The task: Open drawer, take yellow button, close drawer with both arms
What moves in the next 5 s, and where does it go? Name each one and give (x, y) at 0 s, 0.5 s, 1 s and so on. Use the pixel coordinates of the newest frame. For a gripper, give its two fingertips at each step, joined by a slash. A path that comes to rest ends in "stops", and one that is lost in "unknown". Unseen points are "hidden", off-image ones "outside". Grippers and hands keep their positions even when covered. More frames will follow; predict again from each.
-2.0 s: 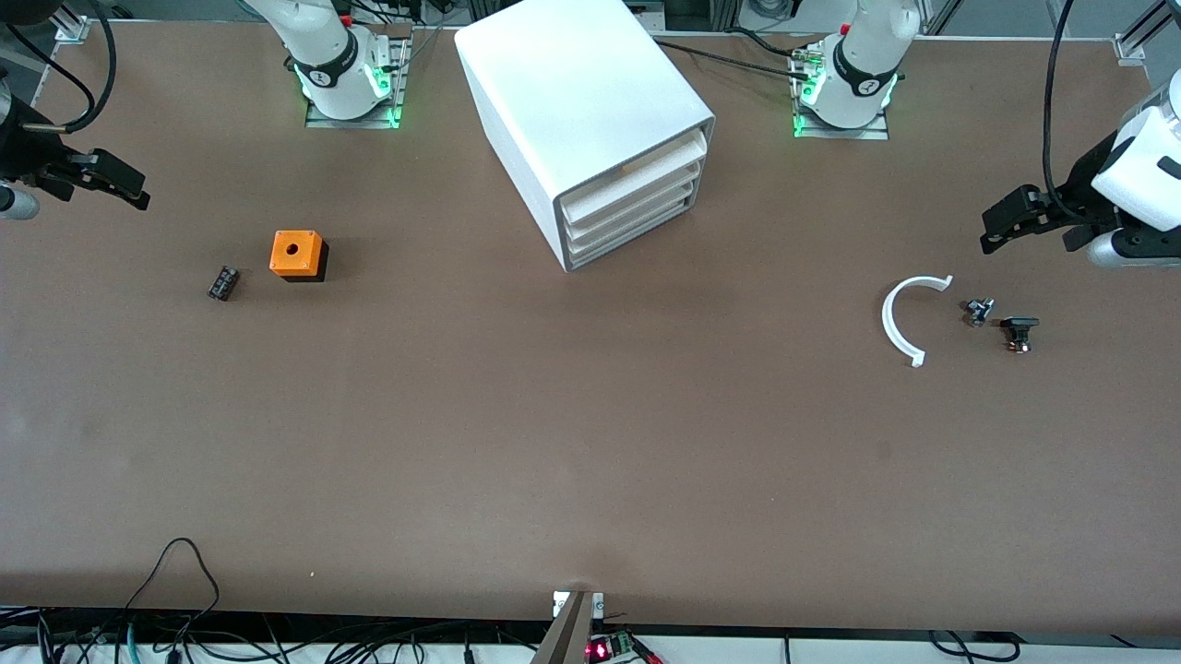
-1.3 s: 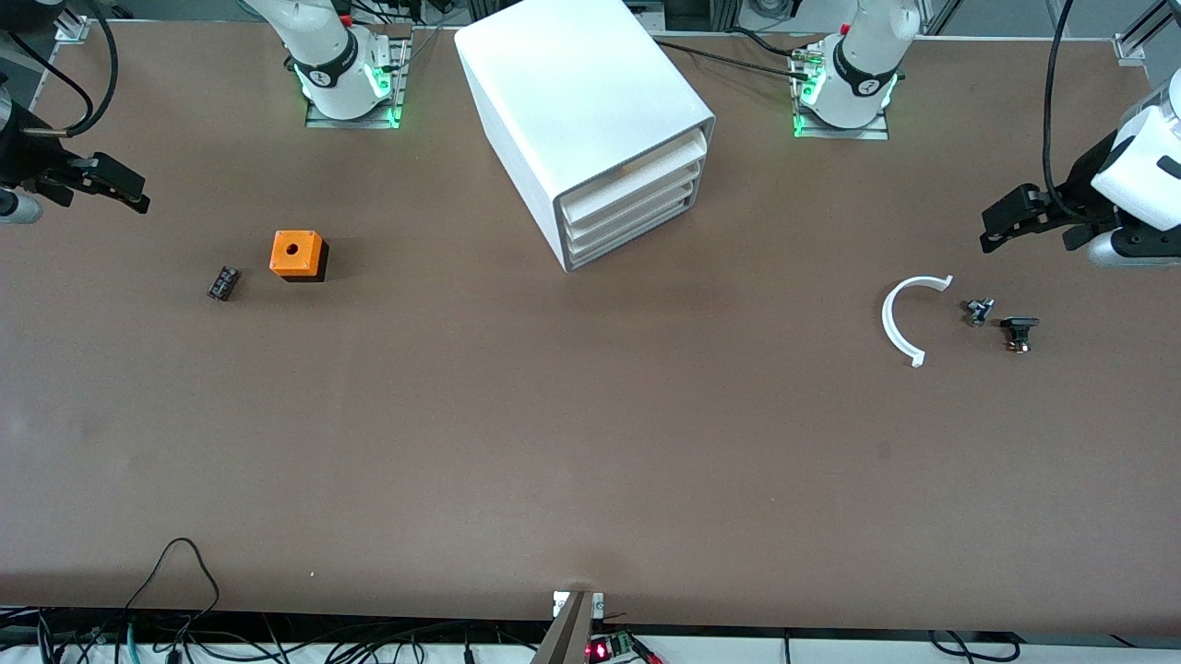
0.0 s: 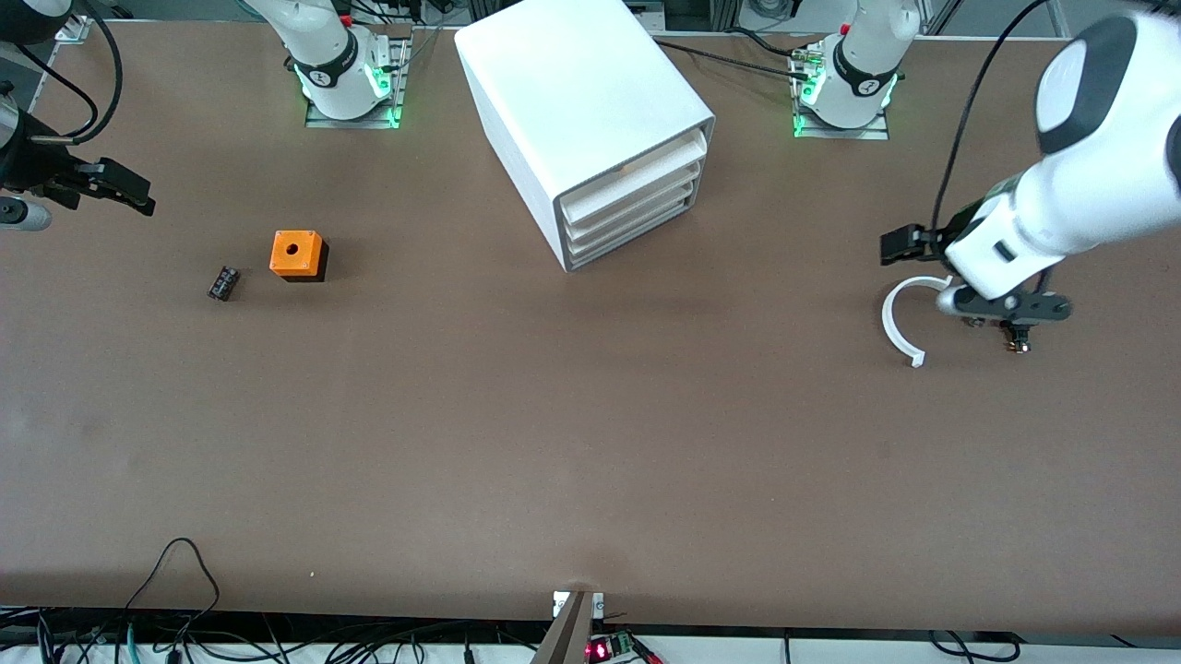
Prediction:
white top drawer: (603, 118) (603, 118) (603, 118) (603, 118) (605, 120) (625, 153) (657, 202) stops
yellow button with black body: hidden hidden hidden hidden hidden (626, 192) (655, 226) stops
robot's left gripper: (882, 258)/(945, 263) (808, 217)/(852, 235) (738, 186)/(761, 208) (663, 175)/(688, 196) (644, 161)/(669, 181) (638, 167)/(650, 176) (696, 233)/(700, 236) (704, 257)/(723, 271) (774, 290)/(805, 314) (868, 269)/(917, 304) (963, 222)/(1031, 245)
robot's right gripper: (79, 203)/(148, 210) (107, 220)/(172, 224) (144, 256)/(209, 256) (176, 277)/(240, 274) (210, 306)/(274, 298) (267, 338)/(328, 325) (311, 359)/(371, 333) (438, 336)/(491, 295) (563, 293)/(604, 244) (622, 273)/(644, 224) (628, 278)/(642, 227)

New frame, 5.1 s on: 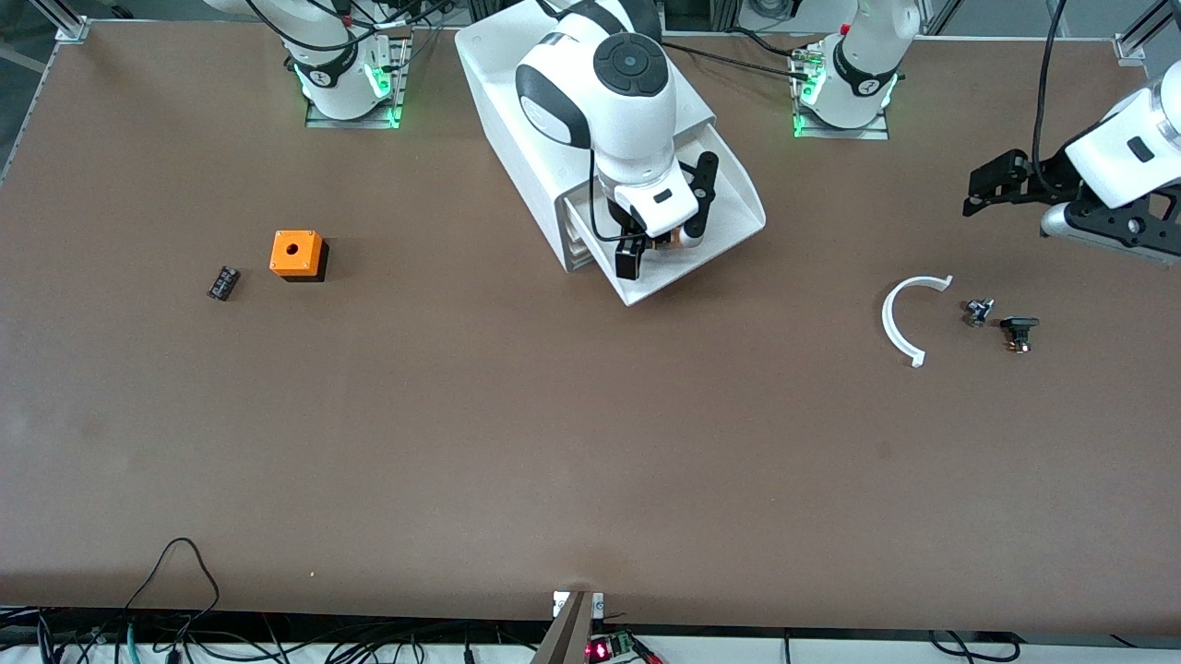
white top drawer: (661, 210) (661, 210) (661, 210) (661, 210) (661, 210) (661, 210) (661, 210) (661, 210) (661, 210) (644, 185) (613, 136)
yellow button with black body: (655, 234) (655, 234) (655, 234) (654, 234) (652, 234) (655, 224) (600, 256) (467, 300) (334, 343) (284, 353) (275, 352)
robot's left gripper: (967, 212)/(1037, 232) (995, 223)/(1073, 231) (1004, 219)/(1087, 224) (1005, 215)/(1087, 219) (1002, 208)/(1083, 211) (981, 209)/(1063, 215) (918, 238)/(992, 249) (794, 284)/(856, 284) (722, 304)/(772, 291) (671, 265)/(717, 248) (638, 221)/(684, 204)
robot's right gripper: (630, 276)/(643, 226) (639, 266)/(650, 216) (638, 265)/(649, 216) (642, 254)/(648, 224) (635, 248)/(640, 226) (646, 237)/(653, 214) (570, 275)/(589, 253) (385, 320)/(413, 308) (295, 336)/(321, 329) (266, 348)/(289, 337) (250, 355)/(265, 338)

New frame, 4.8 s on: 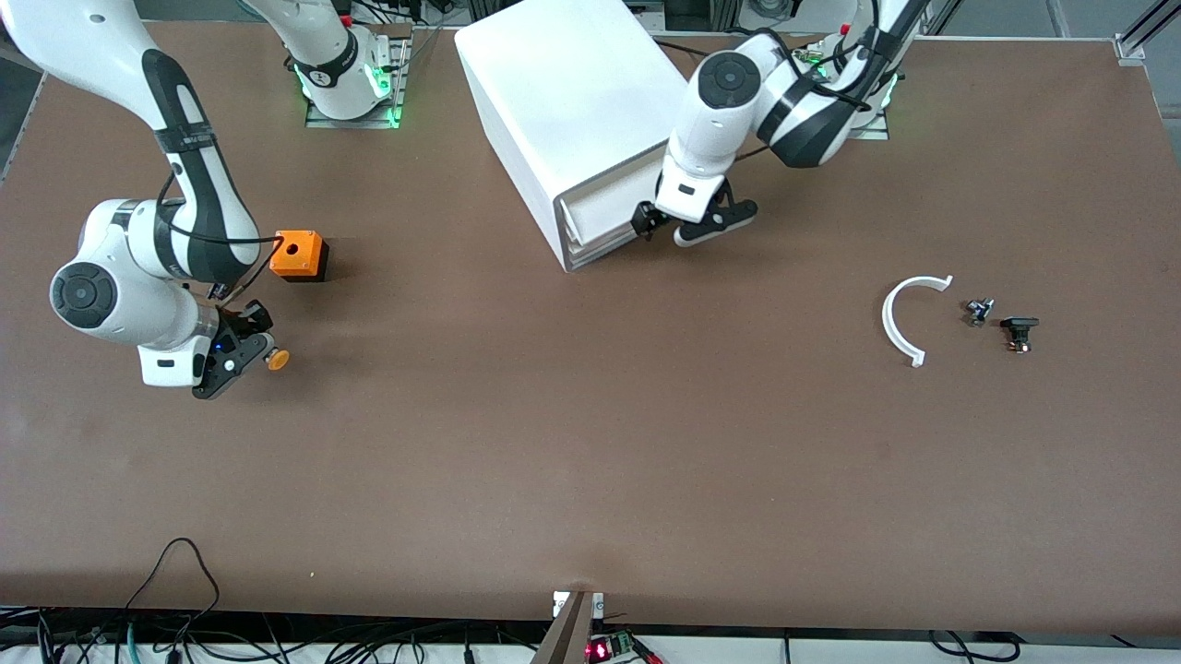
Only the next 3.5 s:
white top drawer: (620, 149) (603, 118) stops
robot's left gripper: (646, 235)/(692, 217) (633, 211)/(679, 196) (663, 241)/(713, 231) (778, 294)/(838, 295) (901, 240)/(974, 247) (952, 200)/(1030, 206) (964, 218)/(1043, 225) (976, 222)/(1053, 228)
robot's right gripper: (246, 352)/(264, 336) (256, 358)/(275, 336) (223, 375)/(261, 334) (185, 383)/(237, 340) (185, 319)/(252, 315) (130, 262)/(202, 276) (71, 229)/(144, 243) (61, 237)/(135, 246)

